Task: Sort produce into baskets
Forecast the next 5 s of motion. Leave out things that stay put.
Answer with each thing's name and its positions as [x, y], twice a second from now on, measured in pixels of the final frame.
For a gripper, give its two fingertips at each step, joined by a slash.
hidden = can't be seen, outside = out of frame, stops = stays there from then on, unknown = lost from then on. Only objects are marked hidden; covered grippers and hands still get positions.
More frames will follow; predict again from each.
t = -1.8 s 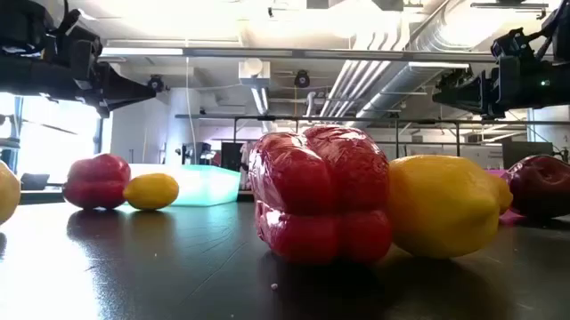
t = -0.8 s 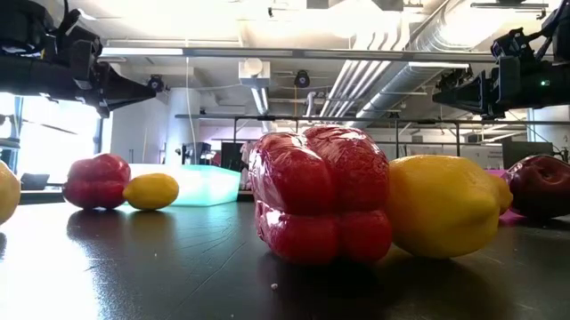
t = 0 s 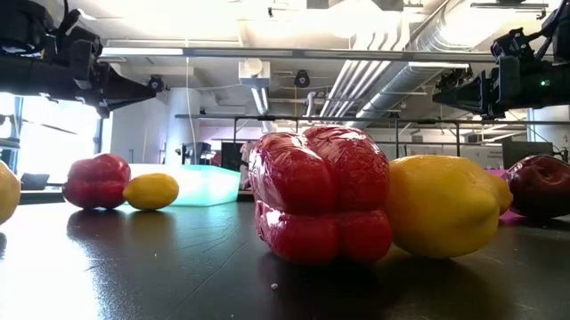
robot's left gripper: [156, 94]/[156, 94] [157, 95]/[157, 95] [173, 82]/[173, 82] [215, 76]/[215, 76] [268, 86]/[267, 83] [294, 130]/[295, 122] [294, 144]/[298, 135] [289, 156]/[292, 150] [290, 155]/[292, 151] [297, 160]/[298, 156] [295, 162]/[295, 162]

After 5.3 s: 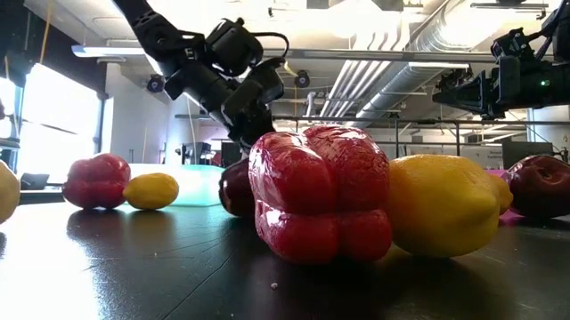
dark red apple: [252, 188] [255, 187] [258, 186] [265, 186] [273, 186] hidden hidden hidden hidden hidden hidden
robot's left gripper: [294, 160]/[294, 160] [248, 126]/[249, 115] [225, 171]/[243, 150] [232, 186]/[256, 168] [233, 188]/[251, 177] [249, 170]/[266, 163] [268, 180]/[285, 174] [277, 176]/[290, 164] [278, 180]/[294, 167] [279, 189]/[297, 182] [283, 186]/[292, 184]

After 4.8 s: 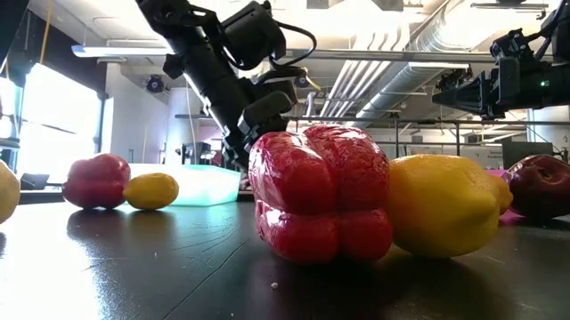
robot's left gripper: [282, 187]/[294, 183] [285, 186]/[289, 185] [280, 189]/[283, 188] [295, 153]/[293, 150] [337, 132]/[337, 132] [336, 175]/[336, 175] [312, 186]/[312, 186] [294, 137]/[294, 137] [284, 137]/[285, 131] [294, 164]/[298, 161] [302, 175]/[304, 171]

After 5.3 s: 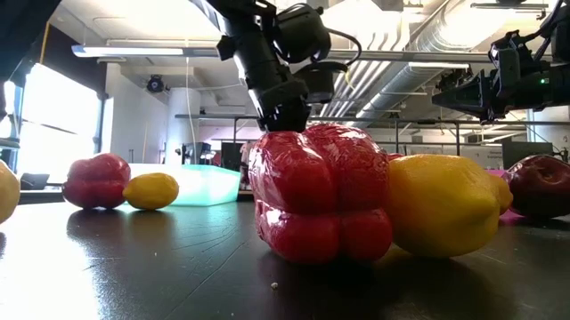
robot's left gripper: [306, 175]/[309, 172] [311, 184]/[315, 182] [309, 182]/[310, 181] [297, 148]/[298, 143] [296, 103]/[296, 101] [307, 127]/[307, 126] [307, 149]/[313, 139] [305, 158]/[312, 151] [302, 169]/[309, 169] [305, 172]/[311, 169] [302, 193]/[313, 190]

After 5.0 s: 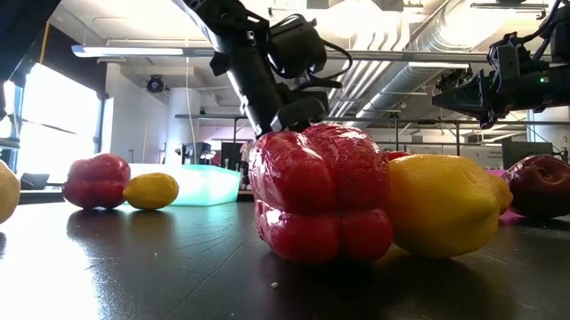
red bell pepper: [389, 179] [389, 179] [389, 179] [389, 179] [389, 179] [391, 179] [394, 179] [400, 179] [415, 179] [423, 179] [423, 179]
robot's left gripper: [302, 193]/[313, 190] [298, 155]/[297, 156] [317, 120]/[316, 118] [320, 151]/[318, 145] [326, 175]/[324, 173] [328, 185]/[325, 183] [327, 192]/[325, 191] [323, 195]/[321, 194] [314, 205]/[312, 205] [320, 199]/[319, 199] [336, 144]/[336, 144]
robot's right gripper: [431, 103]/[431, 103] [431, 103]/[431, 103] [431, 103]/[431, 103] [431, 103]/[431, 103] [431, 103]/[431, 103] [431, 103]/[431, 103] [431, 103]/[431, 103] [431, 103]/[431, 103] [431, 103]/[431, 103] [432, 97]/[432, 97] [426, 86]/[426, 86]

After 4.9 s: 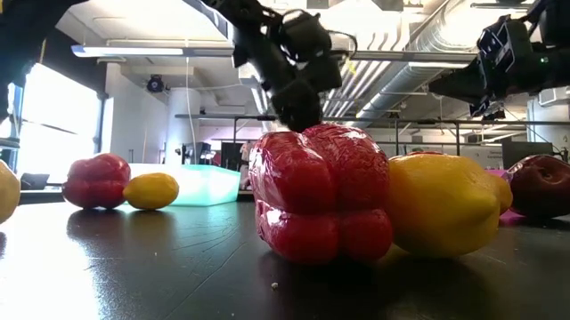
robot's left gripper: [331, 155]/[331, 155] [333, 115]/[333, 115] [306, 99]/[306, 99] [305, 100]/[305, 100] [301, 106]/[301, 106] [299, 109]/[299, 109] [292, 122]/[292, 122] [285, 128]/[285, 128] [285, 122]/[285, 122] [263, 91]/[263, 91] [251, 95]/[251, 95]
robot's right gripper: [427, 89]/[427, 89] [418, 72]/[418, 72] [400, 75]/[395, 83] [391, 78]/[377, 99] [400, 127]/[387, 134] [406, 179]/[388, 174] [396, 184]/[380, 182] [391, 203]/[371, 195] [377, 203]/[356, 197] [330, 121]/[320, 120] [323, 164]/[323, 163]

